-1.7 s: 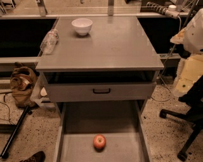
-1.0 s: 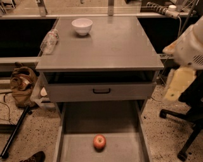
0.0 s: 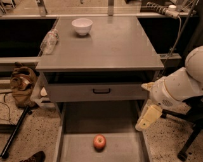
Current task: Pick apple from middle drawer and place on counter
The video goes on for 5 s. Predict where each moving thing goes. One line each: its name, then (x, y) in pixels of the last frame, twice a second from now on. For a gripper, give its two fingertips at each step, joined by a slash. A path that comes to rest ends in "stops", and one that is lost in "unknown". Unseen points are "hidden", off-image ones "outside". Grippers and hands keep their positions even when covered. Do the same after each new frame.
robot gripper with yellow fingers: (138, 128)/(142, 86) (136, 133)/(139, 91) (128, 141)/(135, 103) (120, 149)/(130, 115) (112, 149)/(126, 120) (108, 149)/(123, 121) (104, 149)/(120, 122) (99, 152)/(114, 128) (98, 154)/(113, 132) (97, 154)/(112, 132) (94, 152)/(110, 130)

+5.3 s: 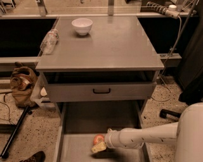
red apple: (100, 142) (100, 140) (102, 136) (105, 134) (111, 126) (120, 114) (122, 110) (128, 98) (134, 86) (125, 71) (116, 56)
robot gripper with yellow fingers: (93, 151)/(109, 129) (93, 148)/(107, 130) (95, 143)/(107, 130) (98, 141)/(109, 129) (104, 132)/(115, 121) (112, 120)/(122, 109) (114, 116)/(124, 105) (119, 105)/(129, 93) (123, 94)/(134, 81) (115, 79)/(124, 65) (107, 63)/(114, 50)

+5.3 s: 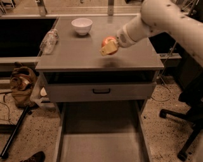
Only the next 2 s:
red apple: (110, 46) (100, 47) (96, 47) stops
robot gripper with yellow fingers: (101, 53)/(108, 39) (92, 54)/(99, 41) (88, 53)/(95, 41) stops

